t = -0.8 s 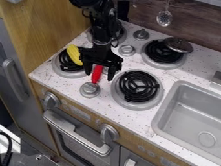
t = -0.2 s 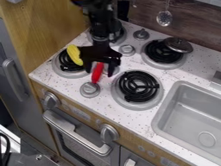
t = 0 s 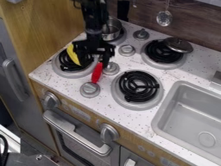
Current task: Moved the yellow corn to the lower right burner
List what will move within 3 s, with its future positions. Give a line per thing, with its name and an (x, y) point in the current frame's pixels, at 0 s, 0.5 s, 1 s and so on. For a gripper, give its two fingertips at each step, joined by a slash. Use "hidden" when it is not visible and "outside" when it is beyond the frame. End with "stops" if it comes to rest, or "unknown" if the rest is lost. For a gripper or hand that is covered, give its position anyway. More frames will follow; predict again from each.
yellow corn: (75, 55) (76, 55) (78, 54) (79, 54) (97, 62) (121, 72) (137, 82)
black robot gripper: (83, 66)/(104, 68) (72, 64)/(93, 63) (71, 64)/(90, 61) (71, 64)/(88, 63) (88, 70)/(105, 71) (110, 79)/(128, 82) (126, 89)/(145, 92)

